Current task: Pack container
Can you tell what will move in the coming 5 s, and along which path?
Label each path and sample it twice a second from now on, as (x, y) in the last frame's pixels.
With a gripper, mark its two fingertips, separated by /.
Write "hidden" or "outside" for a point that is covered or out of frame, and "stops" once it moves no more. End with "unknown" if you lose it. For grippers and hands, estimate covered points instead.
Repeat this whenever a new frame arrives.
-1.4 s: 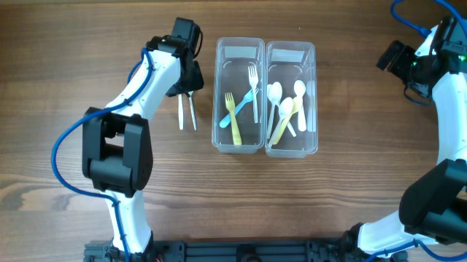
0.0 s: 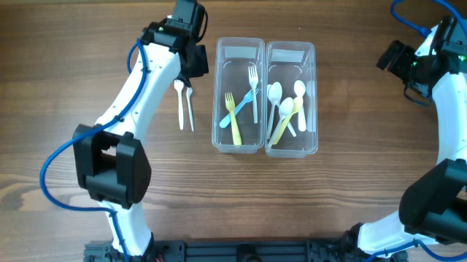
thin translucent white plastic fork: (190, 108) (197, 96) (204, 85) (231, 87) (248, 98) (249, 100) stops
white plastic fork: (180, 100) (180, 100) (180, 100) (180, 100) (180, 100) (180, 100) (179, 101) (179, 101) (192, 99) (237, 100) (234, 97)
robot's left gripper: (185, 70)/(195, 68) (189, 95)/(198, 94) (193, 99)/(193, 99) (245, 65)/(245, 65) (185, 54)/(212, 54) (163, 97)/(182, 94) (177, 94)/(187, 93) (179, 94)/(186, 93) (190, 70)/(191, 70) (231, 80)/(251, 83) (143, 59)/(170, 53)
robot's right gripper: (381, 59)/(412, 78) (381, 59)/(411, 79) (381, 59)/(411, 79) (381, 59)/(411, 79) (381, 59)/(411, 79) (381, 59)/(411, 79) (381, 59)/(411, 79) (381, 59)/(411, 79) (381, 59)/(411, 79) (381, 58)/(411, 78) (329, 61)/(330, 61)

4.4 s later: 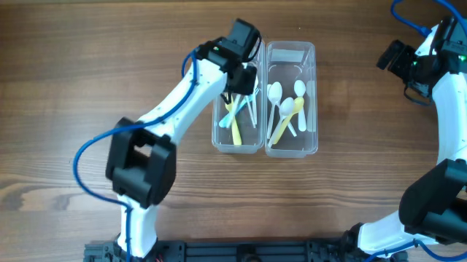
robot's left gripper: (235, 82)/(249, 85) (167, 49)/(194, 46) (120, 72)/(150, 61) (116, 73)/(153, 61) (116, 73)/(153, 61) (116, 73)/(153, 61) (116, 73)/(153, 61) (116, 73)/(153, 61) (116, 73)/(153, 61) (100, 54)/(144, 42) (91, 117)/(133, 106)
robot's right gripper: (382, 58)/(412, 78) (340, 52)/(343, 53) (308, 68)/(309, 68) (369, 38)/(370, 38) outside (402, 22)/(452, 24) (359, 116)/(400, 119) (330, 142)/(367, 139) stops

